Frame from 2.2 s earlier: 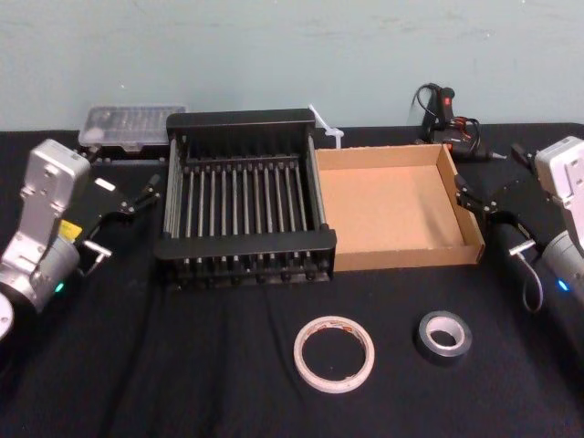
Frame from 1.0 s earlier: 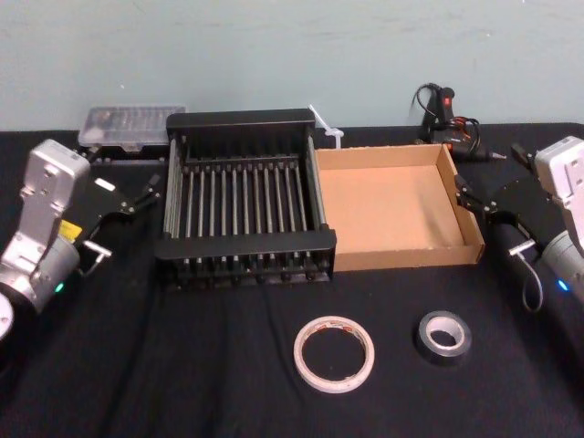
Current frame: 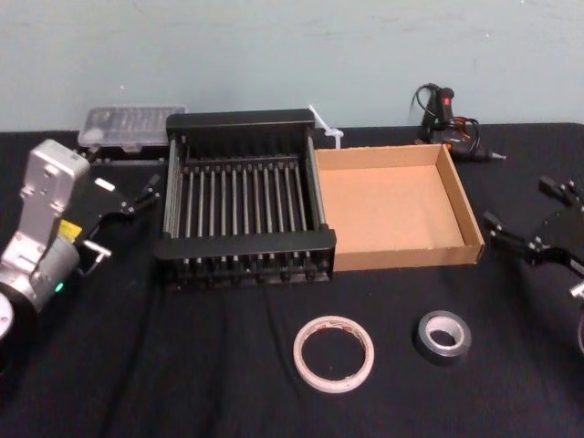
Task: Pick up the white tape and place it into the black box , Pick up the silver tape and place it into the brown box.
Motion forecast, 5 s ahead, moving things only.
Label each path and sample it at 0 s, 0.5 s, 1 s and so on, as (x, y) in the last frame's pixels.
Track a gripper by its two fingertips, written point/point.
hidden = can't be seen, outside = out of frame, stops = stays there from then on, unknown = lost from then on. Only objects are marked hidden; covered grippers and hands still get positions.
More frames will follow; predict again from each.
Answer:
silver tape roll: (444, 339) (444, 339) (444, 339) (444, 339) (444, 339) (444, 339) (444, 339) (446, 338) (454, 333) (454, 330) (451, 276)
robot's right gripper: (494, 217)/(547, 187) (475, 281)/(521, 248) (456, 313)/(498, 281) (448, 321)/(489, 289) (447, 327)/(486, 295) (445, 331)/(485, 300) (445, 331)/(484, 300) (450, 325)/(477, 305) (462, 319)/(470, 312) (463, 314)/(469, 308) (467, 259)/(474, 254)

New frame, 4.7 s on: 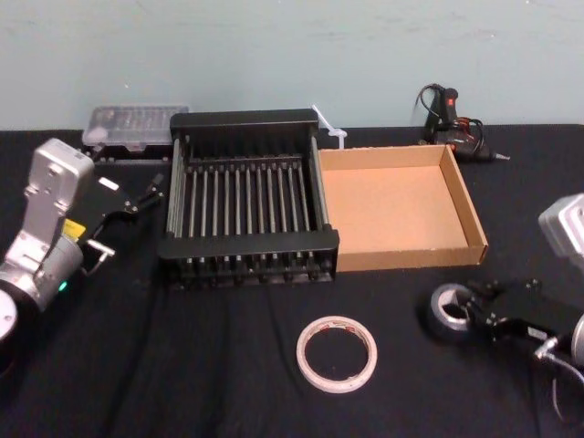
silver tape roll: (453, 312) (450, 252) (443, 213) (442, 217) (442, 221) stops
robot's right gripper: (464, 296)/(471, 291) (466, 239)/(474, 235) (459, 202)/(467, 198) (454, 194)/(462, 191) (449, 195)/(465, 189) (437, 199)/(475, 185) (433, 201)/(480, 183) (422, 226)/(468, 204) (389, 290)/(428, 256) (364, 329)/(398, 289) (353, 344)/(386, 304)

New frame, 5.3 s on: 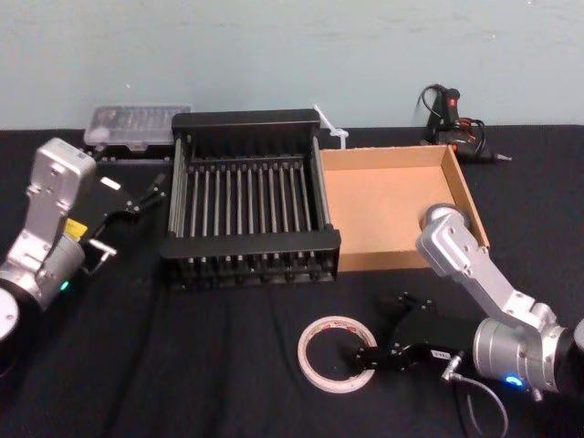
white tape roll: (336, 354) (336, 354) (336, 354) (336, 354) (336, 354) (339, 351) (349, 361) (352, 357) (374, 317) (387, 276) (377, 245)
robot's right gripper: (351, 345)/(384, 306) (350, 347)/(383, 309) (351, 350)/(384, 311) (351, 350)/(384, 311) (354, 345)/(379, 315) (364, 336)/(373, 324) (368, 332)/(372, 328) (368, 332)/(372, 327) (388, 293)/(393, 290) (426, 248)/(431, 244) (424, 206)/(429, 203)

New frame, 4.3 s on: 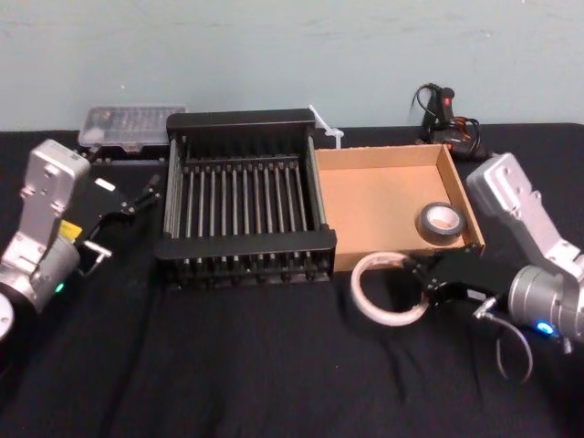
white tape roll: (391, 288) (381, 257) (372, 226) (362, 195) (325, 189) (295, 187) (286, 184) (283, 214) (281, 230) stops
robot's right gripper: (412, 266)/(417, 262) (431, 220)/(436, 217) (410, 193)/(415, 190) (385, 174)/(390, 172) (346, 165)/(351, 162) (316, 164)/(321, 160) (306, 161)/(310, 158) (305, 163)/(312, 157) (294, 169)/(320, 151) (287, 175)/(328, 146) (324, 148)/(369, 121)

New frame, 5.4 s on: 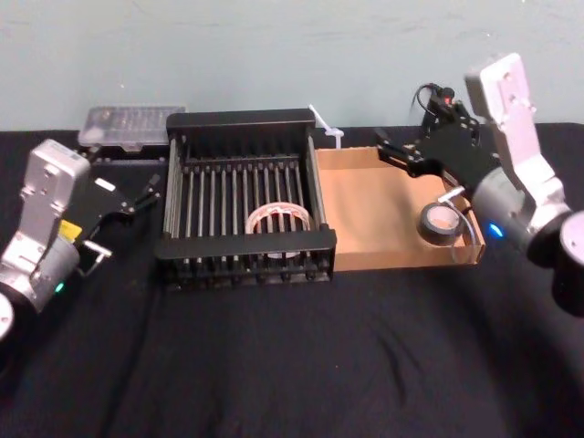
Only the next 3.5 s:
robot's right gripper: (386, 133)/(438, 107) (422, 169)/(477, 144) (438, 180)/(493, 158) stops

